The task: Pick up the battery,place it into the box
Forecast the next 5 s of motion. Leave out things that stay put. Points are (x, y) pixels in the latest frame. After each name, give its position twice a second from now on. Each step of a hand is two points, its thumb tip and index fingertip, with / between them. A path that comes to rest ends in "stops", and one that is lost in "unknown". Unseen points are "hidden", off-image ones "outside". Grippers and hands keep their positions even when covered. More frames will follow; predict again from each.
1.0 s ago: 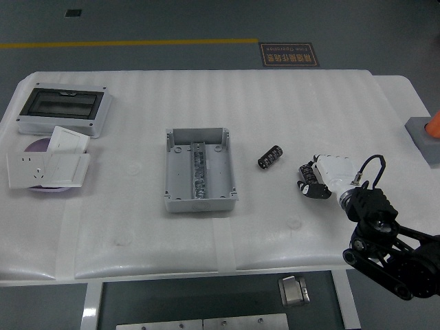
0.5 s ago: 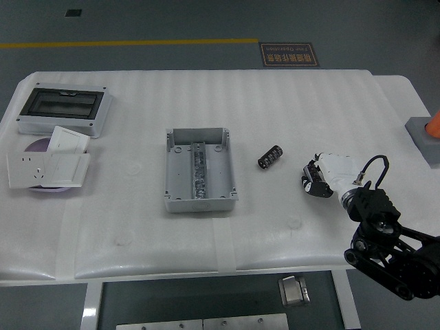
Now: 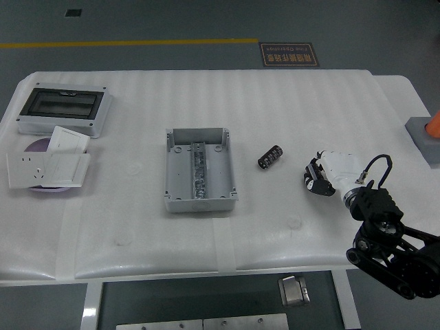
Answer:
black cylindrical battery: (314, 173) (313, 176) (316, 175) (287, 149) (215, 162) (216, 179) (222, 175) stops
right five-fingered robot hand: (305, 175)/(310, 163) (305, 178)/(309, 166) (307, 177)/(310, 166) (278, 157)/(282, 138) (209, 170)/(205, 151) (210, 185)/(203, 164) (253, 166)/(254, 127) (264, 169)/(269, 126) (256, 175)/(268, 135) (253, 171)/(266, 135) (254, 166)/(263, 143)

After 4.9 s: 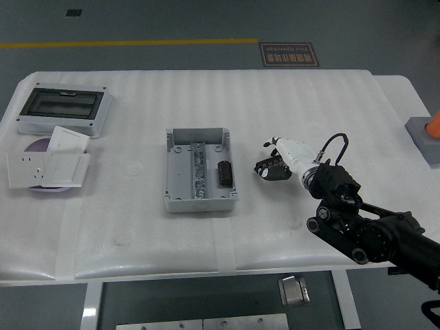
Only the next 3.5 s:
black cylindrical battery: (269, 163) (265, 150) (238, 147) (204, 181) (213, 182) stops
right five-fingered robot hand: (255, 169)/(264, 145) (251, 155)/(259, 134) (228, 153)/(230, 124) (194, 181)/(194, 133) (222, 164)/(231, 111) (292, 117)/(322, 72) (356, 95)/(397, 65) (390, 99)/(434, 77)

